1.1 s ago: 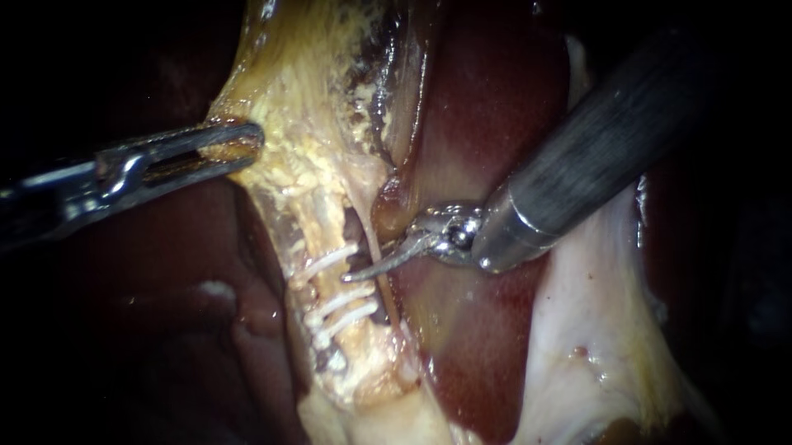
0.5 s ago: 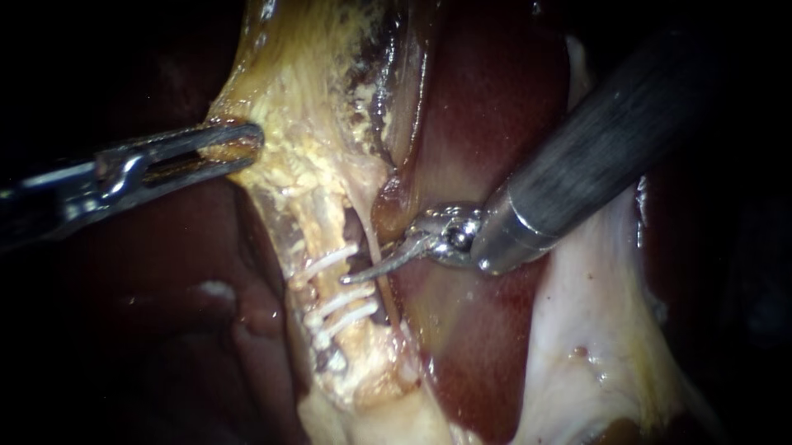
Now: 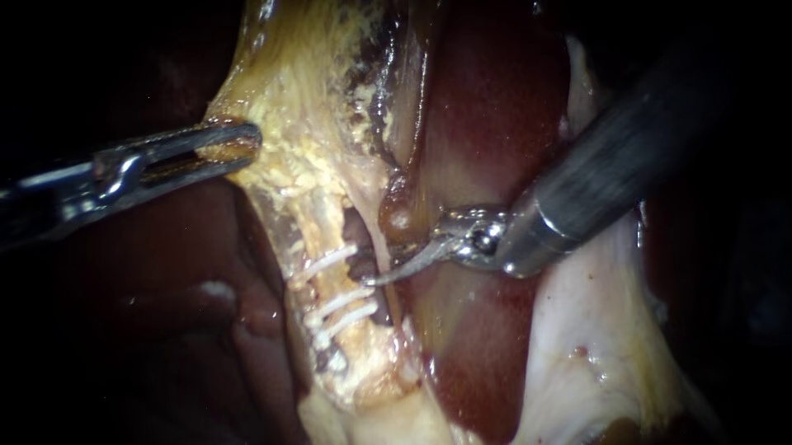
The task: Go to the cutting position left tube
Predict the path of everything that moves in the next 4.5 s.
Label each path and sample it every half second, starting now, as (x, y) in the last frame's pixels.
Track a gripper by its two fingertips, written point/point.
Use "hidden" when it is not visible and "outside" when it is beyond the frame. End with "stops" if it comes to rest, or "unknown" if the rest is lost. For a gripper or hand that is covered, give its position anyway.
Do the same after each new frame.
pale tissue tube with white clips: (332, 284) (328, 282) (328, 282) (326, 285) (325, 287) (324, 290) (319, 294) (319, 298) (317, 290) (314, 289)
right gripper: (363, 282)/(370, 257) (433, 271)/(409, 235) (399, 277)/(377, 242) (362, 298)/(345, 264) (345, 303)/(336, 273) (328, 309)/(327, 281) (301, 330)/(309, 298) (287, 341)/(293, 309) (269, 323)/(256, 290) (259, 316)/(247, 288)

